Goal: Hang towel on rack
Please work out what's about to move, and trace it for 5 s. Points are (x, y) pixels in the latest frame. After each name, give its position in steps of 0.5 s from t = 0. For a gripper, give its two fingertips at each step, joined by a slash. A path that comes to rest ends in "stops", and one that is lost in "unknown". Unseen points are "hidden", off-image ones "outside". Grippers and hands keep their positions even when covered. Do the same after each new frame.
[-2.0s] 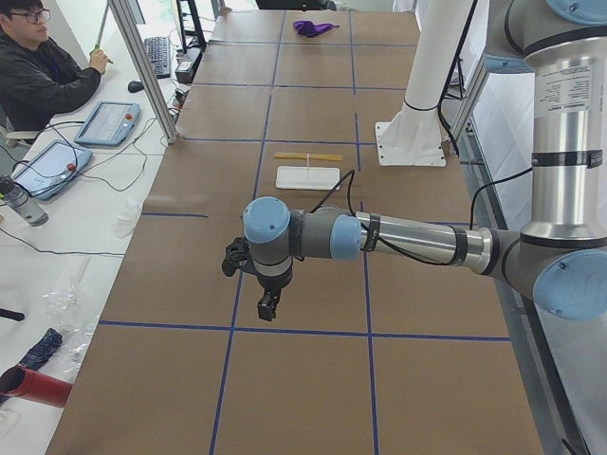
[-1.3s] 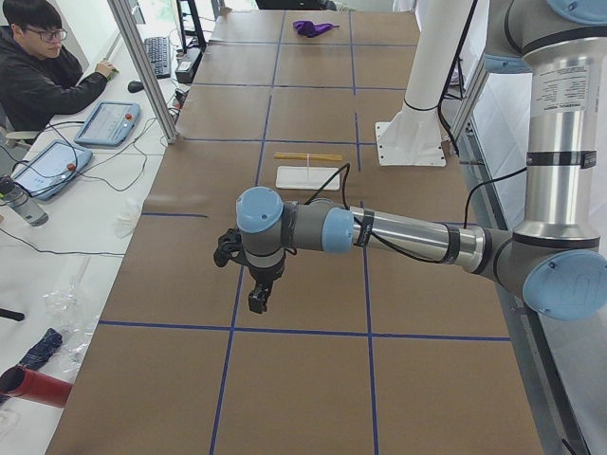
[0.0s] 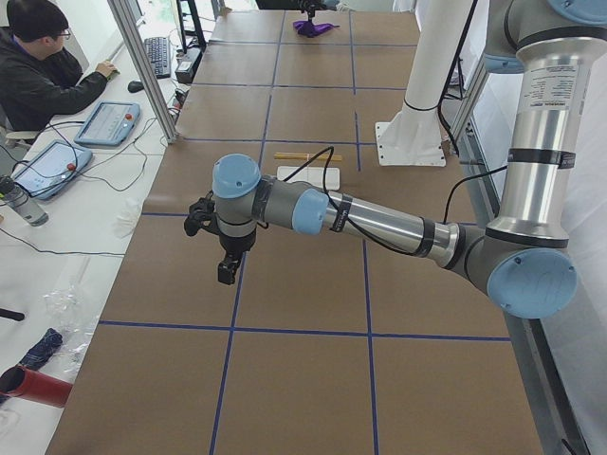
purple towel: (312, 28) (312, 28) (308, 30) (299, 37) (288, 51) (277, 65) (273, 79) (284, 94) (295, 110) (298, 113) (298, 113)
robot's left gripper: (231, 280)/(246, 251) (230, 279)/(245, 249) (229, 277)/(245, 248) (214, 265)/(233, 238) (213, 227)/(232, 202) (227, 175)/(237, 149) (254, 140)/(251, 115) (274, 120)/(263, 99) (287, 119)/(276, 100) (297, 117)/(286, 100) (294, 113)/(290, 106)
robot's right gripper: (311, 23)/(303, 14) (311, 28)/(306, 22) (305, 24)/(304, 24) (290, 20)/(289, 19) (272, 31)/(272, 31) (266, 50)/(265, 50) (276, 68)/(275, 68) (295, 89)/(294, 88) (300, 92)/(299, 91) stops

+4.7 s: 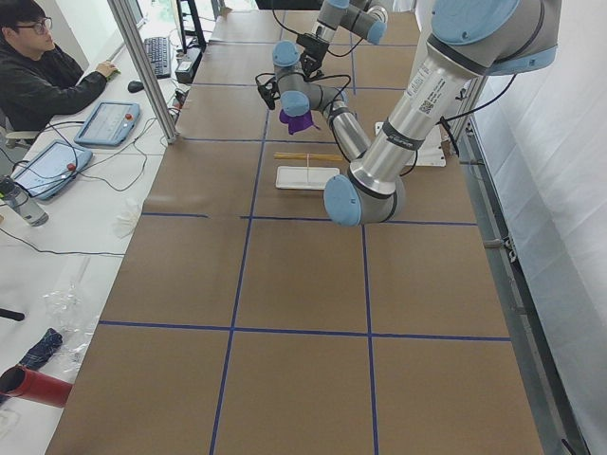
purple towel: (298, 113) (298, 113) (298, 114) (298, 116) (300, 126) (302, 137) (300, 147) (297, 157) (296, 163) stops
robot's left gripper: (297, 116)/(287, 101) (294, 113)/(290, 107) (293, 112)/(291, 110) (293, 111)/(292, 110) (293, 111)/(293, 111) (295, 120)/(295, 120) (294, 138)/(294, 137) (292, 166)/(292, 165) (287, 181)/(287, 181) (284, 189)/(284, 189) (282, 197)/(283, 186)
robot's right gripper: (300, 92)/(300, 91) (300, 92)/(300, 91) (300, 92)/(300, 91) (300, 91)/(300, 91) (305, 92)/(293, 84) (296, 82)/(281, 72) (281, 67)/(271, 57) (269, 47)/(260, 38) (269, 36)/(259, 28) stops

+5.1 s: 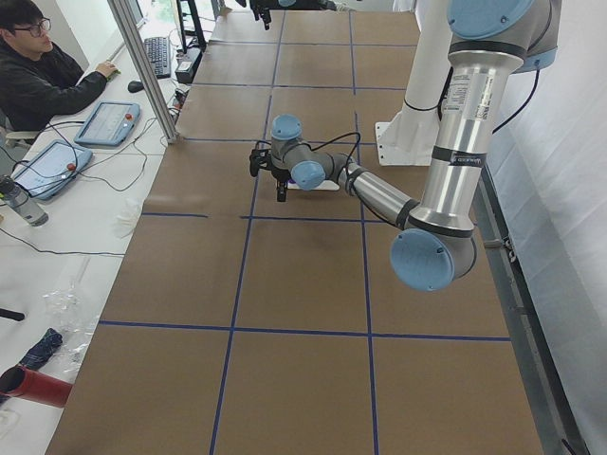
robot's left gripper: (281, 200)/(282, 186) (258, 231)/(270, 211) (239, 277)/(256, 254) (255, 327)/(272, 298) (273, 341)/(284, 306) (268, 338)/(278, 303) (266, 334)/(274, 299) (262, 326)/(271, 292) stops
robot's right gripper: (269, 31)/(259, 23) (277, 18)/(271, 9) (293, 10)/(291, 1) (299, 9)/(298, 1) stops

